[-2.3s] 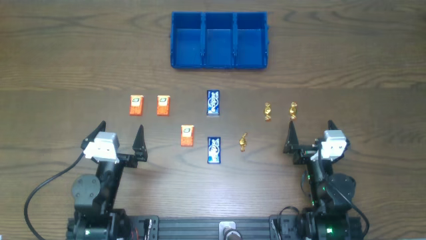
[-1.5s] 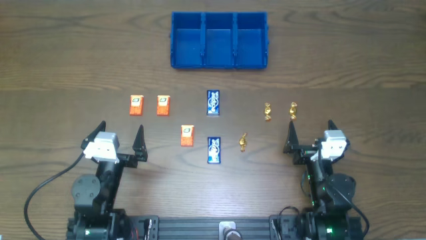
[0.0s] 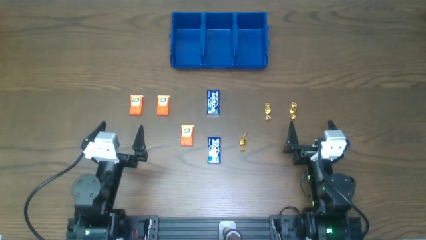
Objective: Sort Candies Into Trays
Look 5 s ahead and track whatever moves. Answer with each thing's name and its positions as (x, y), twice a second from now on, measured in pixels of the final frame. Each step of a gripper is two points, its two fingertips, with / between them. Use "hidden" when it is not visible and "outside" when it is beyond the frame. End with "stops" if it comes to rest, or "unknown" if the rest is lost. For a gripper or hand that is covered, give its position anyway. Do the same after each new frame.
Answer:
orange Tic Tac box: (136, 105) (136, 105) (136, 105) (136, 105) hidden hidden hidden hidden (186, 53) stops
robot's left gripper: (110, 118)/(145, 125) (106, 118)/(142, 123) (98, 86)/(135, 88) (123, 93)/(152, 96) (129, 98)/(154, 101) (136, 99)/(145, 100) (140, 79)/(150, 80) (176, 10)/(188, 11) (178, 24)/(200, 25) (152, 39)/(185, 40) (156, 100)/(182, 102)

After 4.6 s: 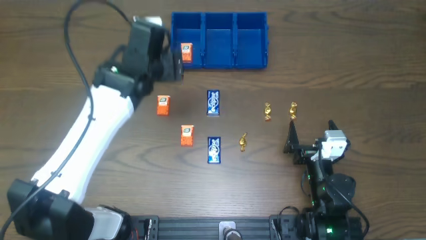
orange Tic Tac box: (163, 105) hidden hidden hidden hidden hidden (184, 55) stops
robot's left gripper: (152, 56)/(183, 58) (157, 100)/(183, 101) (157, 102)/(177, 102) (163, 102)/(173, 102) (179, 34)/(191, 34) (188, 33)/(199, 33) (175, 30)/(198, 30) (186, 67)/(218, 71) (178, 136)/(204, 136) (181, 135)/(204, 135) (189, 134)/(198, 134)

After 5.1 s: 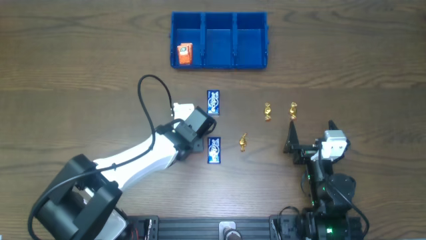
robot's left gripper: (189, 134)/(198, 134) (186, 33)/(198, 32) (185, 31)/(196, 31) (175, 30)/(200, 29) outside (83, 103)/(126, 106) (107, 118)/(143, 123) stops
robot's right gripper: (293, 122)/(329, 121) (293, 122)/(329, 121) (293, 122)/(329, 121) (293, 122)/(329, 121) (293, 122)/(329, 121) (293, 122)/(329, 121) (293, 122)/(329, 121) (293, 122)/(329, 121) (279, 121)/(311, 115) (250, 118)/(277, 117) (207, 141)/(239, 139)

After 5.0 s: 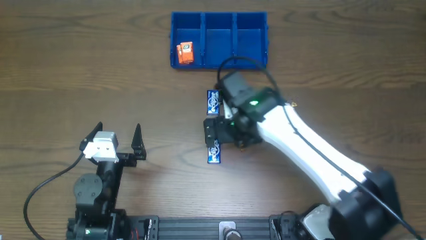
blue Eclipse gum pack: (214, 150) (214, 150) (214, 150) (215, 147) hidden hidden hidden hidden hidden (220, 50) (220, 50)
robot's right gripper: (207, 140)/(239, 139) (199, 150)/(230, 148) (205, 151)/(225, 151) (210, 149)/(219, 149) (208, 60)/(219, 61) (216, 24)/(226, 24) (217, 22)/(227, 23) (207, 18)/(228, 19) (200, 55)/(225, 54) (208, 111)/(229, 110) (204, 109)/(223, 109)

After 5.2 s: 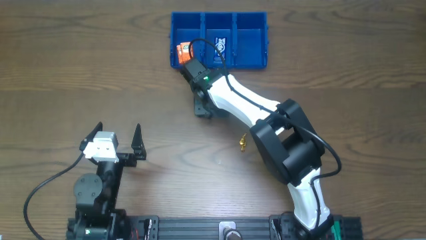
robot's right gripper: (207, 111)/(220, 111) (209, 107)/(216, 106) (214, 19)/(223, 20) (216, 28)/(226, 28) (211, 31)/(228, 31) (233, 51)/(261, 50) (241, 137)/(260, 137) (235, 142)/(252, 143) (237, 143)/(249, 144) (239, 141)/(243, 141) (257, 38)/(262, 39)

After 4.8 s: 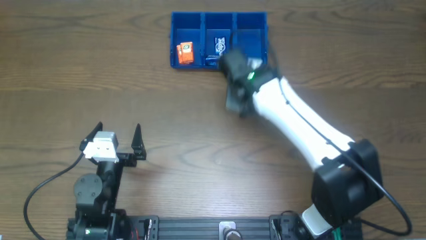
robot's right gripper: (243, 98)/(248, 99) (263, 15)/(268, 16) (247, 30)/(263, 32) (247, 47)/(272, 47) (258, 98)/(282, 99) (259, 108)/(279, 109) (260, 110)/(278, 111) (266, 110)/(270, 111) (262, 88)/(266, 88) (250, 17)/(254, 17) (245, 31)/(258, 31)

